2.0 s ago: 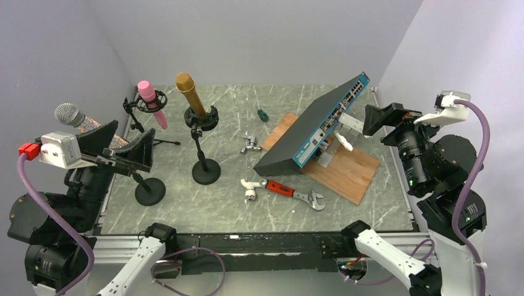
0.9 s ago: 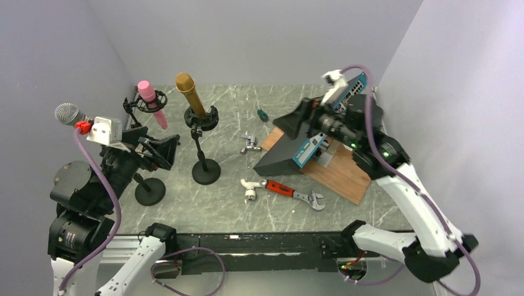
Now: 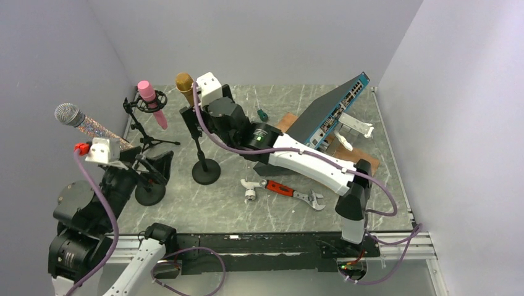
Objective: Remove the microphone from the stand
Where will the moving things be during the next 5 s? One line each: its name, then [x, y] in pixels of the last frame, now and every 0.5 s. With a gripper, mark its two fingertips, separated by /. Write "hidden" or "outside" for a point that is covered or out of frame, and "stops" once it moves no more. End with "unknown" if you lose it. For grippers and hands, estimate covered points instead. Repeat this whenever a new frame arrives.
gold microphone: [192, 96] [192, 96] [191, 96] [187, 87] [214, 84] [238, 104] [255, 132] [261, 132] [257, 133] stops
robot's left gripper: [142, 146]/[171, 149] [129, 151]/[160, 153] [130, 152]/[161, 154] [134, 153]/[164, 156] [159, 149]/[186, 152] [181, 145]/[203, 142] [187, 139]/[200, 127] [189, 136]/[195, 126] [192, 138]/[197, 129] stops
robot's right gripper: [188, 119]/[214, 104] [181, 107]/[203, 95] [187, 103]/[197, 97] [182, 89]/[192, 84] [191, 76]/[202, 71] [234, 112]/[244, 108] [243, 136]/[252, 132] [248, 137]/[256, 133] [245, 137]/[253, 133] stops

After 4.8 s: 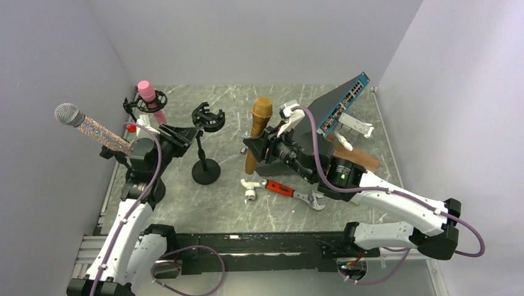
black round-base stand with shock mount: [206, 146] [205, 146] [207, 150] [209, 153] [211, 151] [211, 147] [211, 145] [211, 145] [211, 144] [217, 128] [224, 113]
robot's left gripper: [194, 135]/[198, 129] [193, 138]/[197, 133] [194, 152]/[202, 145] [194, 160]/[210, 154] [193, 159]/[212, 154] [190, 151]/[210, 147] [195, 161]/[215, 159] [195, 159]/[210, 158] [203, 146]/[212, 145] [211, 132]/[216, 132] [221, 106]/[226, 106]

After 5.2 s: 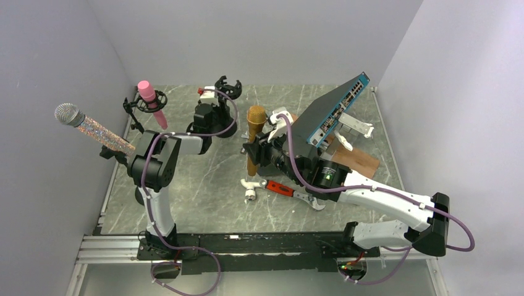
gold microphone: [255, 139] [254, 140] [250, 144] [223, 162] [223, 187] [231, 193] [232, 193] [231, 193] [223, 194] stops
glitter microphone with silver head: [97, 132] [97, 132] [97, 132] [97, 132] [97, 132] [97, 132] [97, 132] [97, 132] [97, 132] [97, 133] [113, 128]
robot's left gripper: [217, 107]/[229, 107] [214, 111]/[233, 109] [200, 124]/[220, 129] [155, 117]/[181, 127] [159, 126]/[184, 133] [164, 127]/[189, 131] [120, 133]/[148, 129] [86, 161]/[119, 145] [94, 152]/[125, 134] [96, 146]/[115, 133] [122, 135]/[132, 131]
robot's right gripper: [244, 143]/[253, 139] [245, 143]/[253, 139] [243, 145]/[251, 142] [207, 154]/[216, 152] [218, 188]/[225, 185] [226, 193]/[234, 190] [227, 194]/[236, 191] [223, 194]/[237, 189] [217, 189]/[236, 180] [219, 187]/[238, 178] [218, 185]/[238, 175]

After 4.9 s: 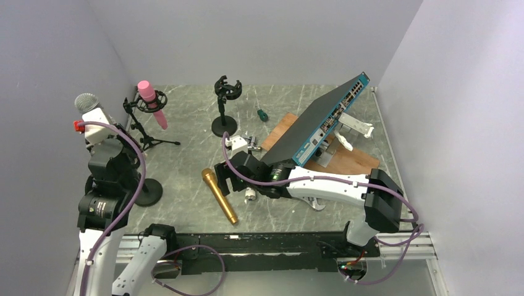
glitter microphone with silver head: [110, 128] [143, 125] [159, 127] [164, 127] [165, 127] [165, 127] [165, 125] [166, 127] [181, 133] [190, 128] [193, 129]
black round-base stand with clip: [138, 177] [162, 171] [181, 172] [186, 173] [186, 173] [186, 173] [186, 173] [186, 173] [192, 180] [193, 179] [196, 181]
robot's left gripper: [116, 136]/[127, 132] [147, 133]/[157, 131] [163, 134]/[171, 132] [149, 133]/[175, 131] [102, 152]/[132, 140] [97, 173]/[124, 155] [120, 176]/[145, 161] [141, 169]/[167, 161] [170, 158]/[194, 166] [183, 149]/[205, 164] [193, 139]/[212, 155]
robot's right gripper: [219, 185]/[238, 175] [218, 186]/[238, 176] [217, 187]/[237, 176] [203, 177]/[226, 164] [165, 161]/[194, 147] [154, 148]/[181, 133] [161, 130]/[176, 121] [165, 139]/[173, 129] [177, 150]/[179, 139] [186, 146]/[187, 136] [190, 147]/[189, 138]

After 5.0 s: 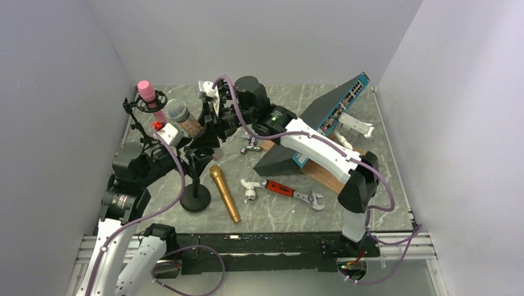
glitter microphone with silver head: [193, 129] [196, 132] [205, 111] [240, 110] [234, 172] [236, 195] stops
black round-base stand with clip: [196, 181] [205, 190] [202, 188] [173, 182] [173, 182] [182, 180] [180, 168] [184, 161] [186, 164] [189, 167] [190, 170]
robot's left gripper: [193, 139]/[212, 155] [201, 149]/[206, 154] [190, 148]/[197, 153] [148, 146]/[158, 145] [151, 150]/[160, 149] [155, 146]/[164, 146] [159, 134]/[169, 134] [165, 128]/[175, 129] [169, 139]/[178, 140] [172, 142]/[180, 142] [178, 154]/[186, 152]
robot's right gripper: [189, 147]/[189, 138] [192, 149]/[192, 140] [197, 123]/[203, 117] [229, 119]/[238, 115] [225, 178]/[233, 173] [228, 199]/[237, 196] [229, 198]/[238, 195] [226, 199]/[244, 193] [224, 187]/[244, 180] [227, 185]/[248, 179] [229, 188]/[250, 181]

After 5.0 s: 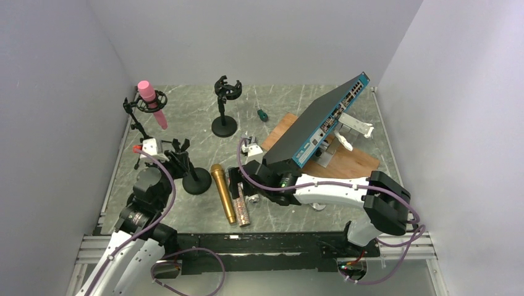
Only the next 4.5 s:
black round-base stand with clip: [190, 170] [190, 170] [191, 157] [193, 136] [196, 115] [196, 106] stops
robot's left gripper: [179, 155]/[187, 153] [179, 156]/[187, 154] [177, 139]/[186, 137] [182, 108]/[191, 107] [186, 80]/[194, 78] [179, 91]/[200, 85] [167, 85]/[192, 78] [132, 86]/[161, 79] [128, 95]/[148, 88] [137, 91]/[148, 88]
robot's right gripper: [230, 188]/[250, 181] [231, 186]/[252, 179] [237, 187]/[257, 178] [241, 189]/[259, 176] [243, 190]/[261, 176] [244, 191]/[262, 176] [249, 194]/[267, 180] [250, 193]/[267, 180] [245, 189]/[263, 177] [239, 187]/[258, 176]

